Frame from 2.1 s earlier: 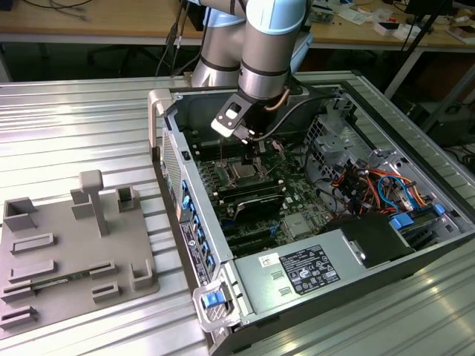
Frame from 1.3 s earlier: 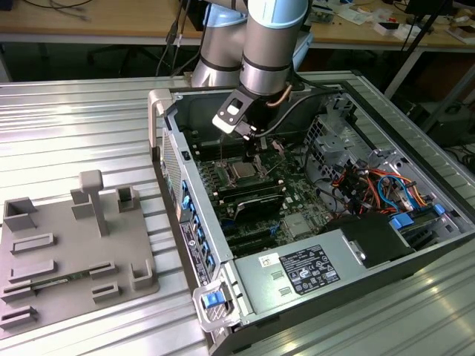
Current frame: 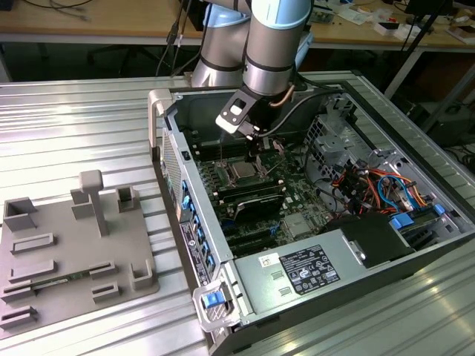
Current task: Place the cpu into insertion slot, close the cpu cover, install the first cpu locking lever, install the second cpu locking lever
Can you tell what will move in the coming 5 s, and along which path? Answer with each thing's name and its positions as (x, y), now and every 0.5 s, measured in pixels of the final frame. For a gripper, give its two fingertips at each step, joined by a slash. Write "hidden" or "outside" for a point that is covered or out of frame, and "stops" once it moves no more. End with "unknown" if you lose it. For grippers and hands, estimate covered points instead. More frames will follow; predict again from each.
gripper: (252, 157)/(252, 156) (254, 152)/(254, 152) (255, 149)/(255, 149) (256, 149)/(256, 149) (261, 149)/(260, 148) (261, 147)/(261, 147) (265, 146)/(265, 145) (279, 143)/(279, 142) (292, 139)/(292, 139) stops

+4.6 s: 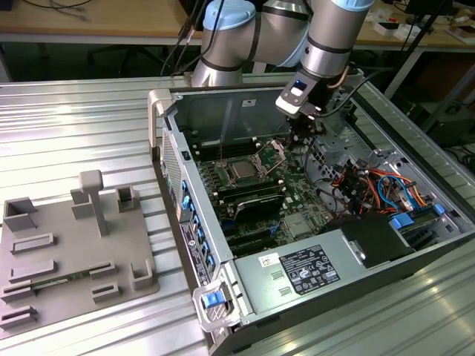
gripper: (294, 141)/(294, 141) (293, 143)/(293, 143) (287, 147)/(287, 147) (287, 147)/(287, 147) (287, 147)/(287, 147) (286, 147)/(286, 147) (276, 149)/(276, 149) (274, 149)/(274, 149) stops

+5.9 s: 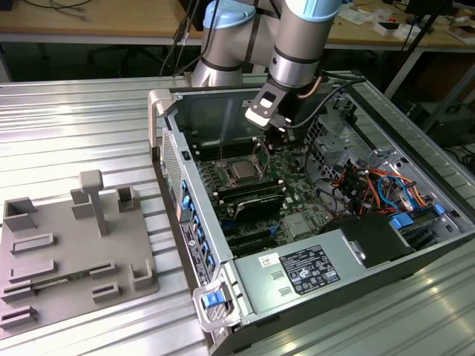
metal CPU socket cover: (261, 155) (251, 162) (243, 168) stops
gripper: (270, 150)/(270, 150) (269, 150)/(269, 150) (269, 150)/(268, 150) (265, 151)/(264, 151) (261, 151)/(261, 151) (257, 152)/(257, 152) (256, 152)/(256, 152) (256, 152)/(256, 152) (252, 153)/(252, 153) (249, 154)/(249, 154) (240, 157)/(240, 156)

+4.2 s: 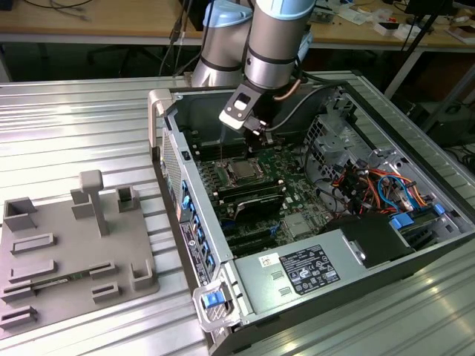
gripper: (251, 154)/(251, 153) (246, 155)/(246, 155) (240, 157)/(240, 157) (239, 159)/(239, 159) (237, 163)/(237, 163) stops

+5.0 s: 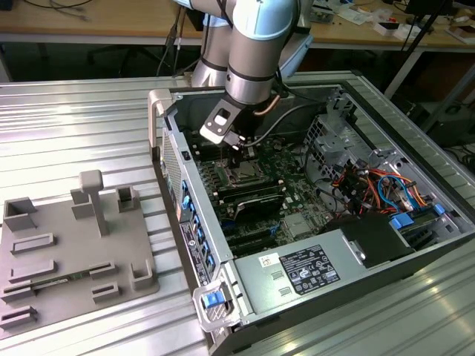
gripper: (236, 164)/(236, 163) (240, 163)/(240, 163) (245, 162)/(245, 162) (246, 162)/(245, 162) (246, 162)/(245, 162) (246, 162)/(245, 162) (246, 162)/(245, 162) (246, 161)/(246, 161) (247, 159)/(246, 159) (247, 156)/(247, 156) (248, 154)/(248, 153)

